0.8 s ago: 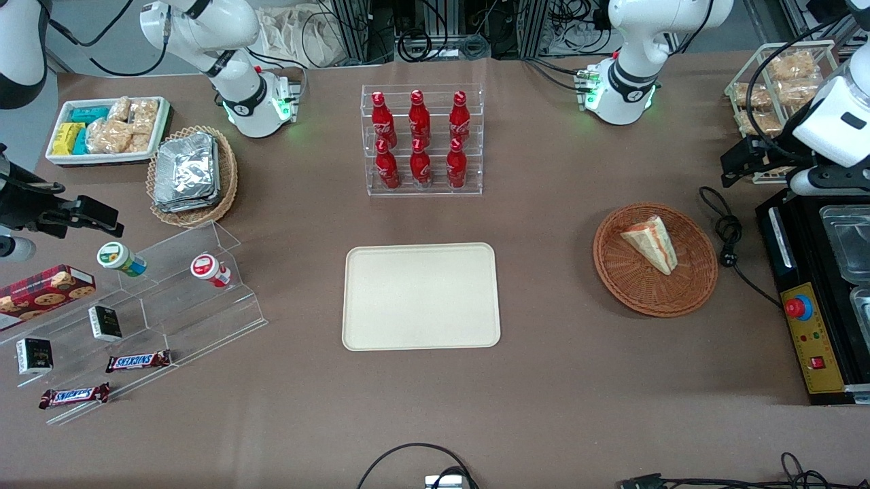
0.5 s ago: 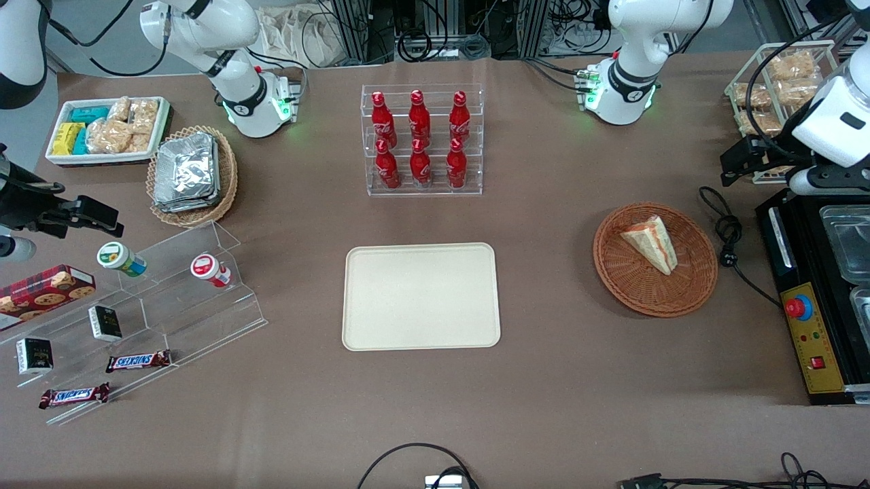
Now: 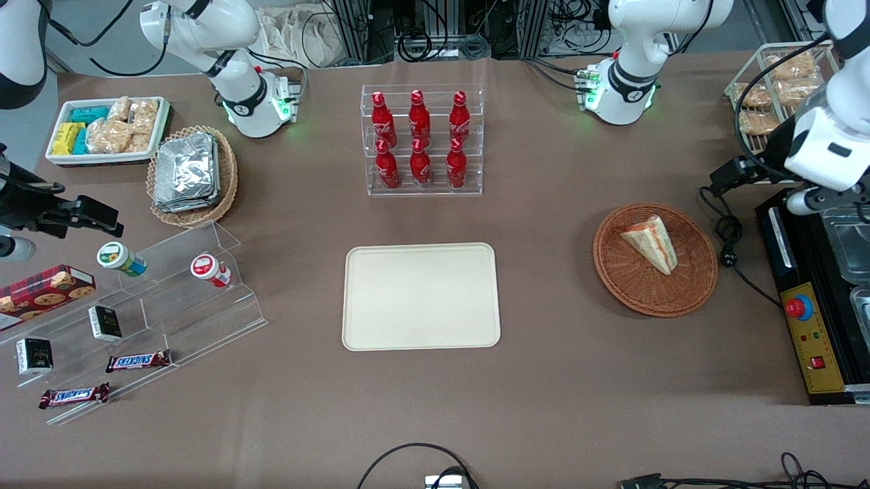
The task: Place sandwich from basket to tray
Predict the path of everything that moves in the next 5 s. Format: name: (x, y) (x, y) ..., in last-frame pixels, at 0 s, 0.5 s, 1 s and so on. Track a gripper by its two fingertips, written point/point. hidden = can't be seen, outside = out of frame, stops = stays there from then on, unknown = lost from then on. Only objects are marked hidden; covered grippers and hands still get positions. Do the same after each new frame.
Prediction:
wrapped triangular sandwich: (652, 243) (652, 243) (652, 243) (652, 243) (652, 243) (652, 244) (651, 244) (648, 241) (645, 234) (596, 242) (536, 257)
gripper: (716, 192)/(768, 179) (680, 216)/(717, 194) (658, 227)/(687, 204) (656, 237)/(678, 213) (648, 247)/(668, 222) (640, 250)/(658, 227) (635, 243)/(643, 235) (642, 228)/(651, 221) (646, 214)/(659, 209) (591, 218)/(605, 215) (525, 229)/(540, 229)

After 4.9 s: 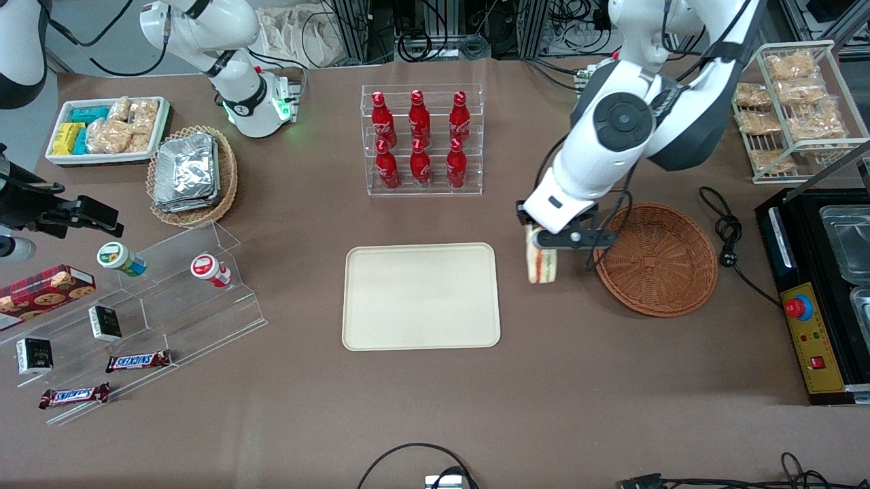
wrapped triangular sandwich: (541, 254) (497, 278) (477, 287) (472, 288) stops
gripper: (532, 228)/(547, 227) (486, 250)/(500, 250) (464, 267)/(472, 268) (462, 272)/(470, 272) (464, 274)/(473, 274) (456, 274)/(483, 275) (443, 281)/(481, 279) (467, 285)/(510, 279) (547, 297)/(594, 283) (605, 293)/(653, 276) (670, 270)/(726, 259)

